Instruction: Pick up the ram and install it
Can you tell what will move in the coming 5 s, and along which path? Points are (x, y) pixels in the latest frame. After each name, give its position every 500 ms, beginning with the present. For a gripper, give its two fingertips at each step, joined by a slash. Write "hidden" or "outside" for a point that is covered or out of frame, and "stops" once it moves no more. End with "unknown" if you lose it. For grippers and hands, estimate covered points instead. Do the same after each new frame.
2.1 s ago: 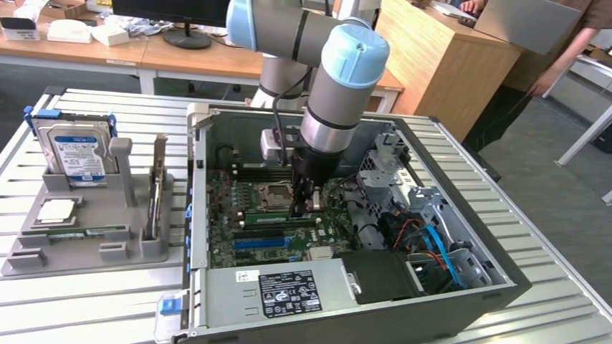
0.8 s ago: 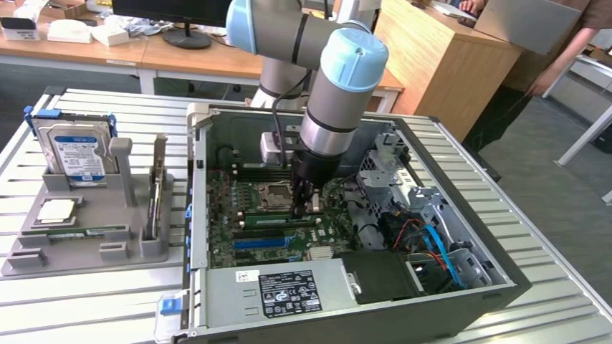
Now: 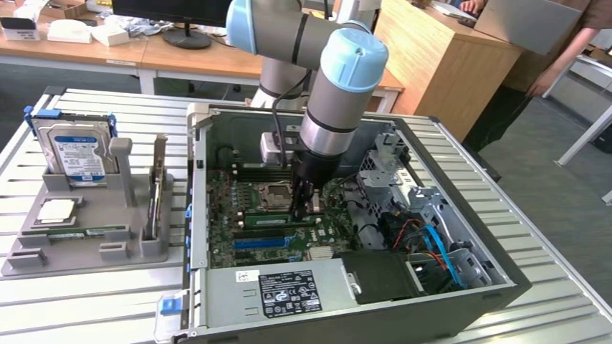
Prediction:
gripper: (294, 217)/(295, 221) (294, 215)/(295, 222) (294, 213)/(296, 220) (296, 209)/(297, 216) (297, 204)/(299, 210) (299, 197)/(301, 204) (301, 192)/(303, 198) (302, 186)/(304, 192) (304, 180)/(306, 187) (306, 174)/(308, 181) (310, 158)/(312, 165)

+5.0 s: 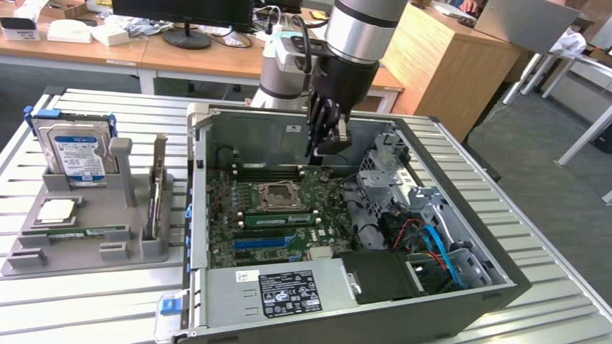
gripper: (310, 158)/(312, 165) (310, 158)/(313, 165) (310, 158)/(313, 165) (310, 158)/(313, 165) (311, 160)/(312, 162) (312, 161)/(312, 161) (312, 161)/(312, 161) (314, 161)/(314, 161) (319, 161)/(319, 161) (325, 161)/(325, 161) (330, 161)/(330, 162)

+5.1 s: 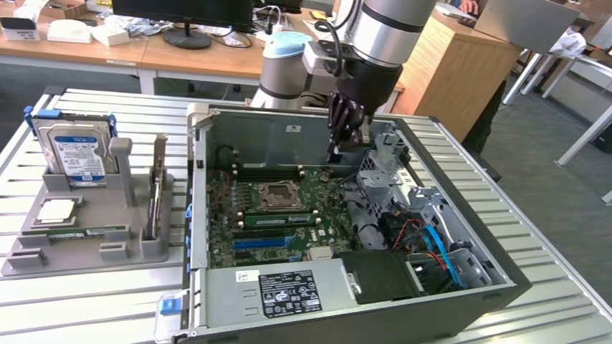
gripper: (331, 161)/(331, 162) (333, 161)/(333, 162) (333, 162)/(333, 162) (332, 164)/(332, 164) (331, 166)/(331, 166) (331, 168)/(331, 168) (330, 170)/(330, 170) (329, 172)/(329, 172) (329, 174)/(329, 174) stops

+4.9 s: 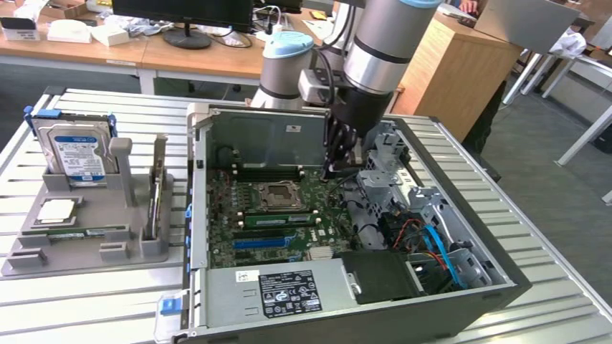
gripper: (327, 178)/(327, 178) (326, 180)/(326, 180) (326, 182)/(326, 182) (325, 185)/(325, 185) (324, 187)/(324, 187) (323, 189)/(323, 189) (323, 190)/(323, 190) (322, 192)/(322, 192) (322, 194)/(322, 194) stops

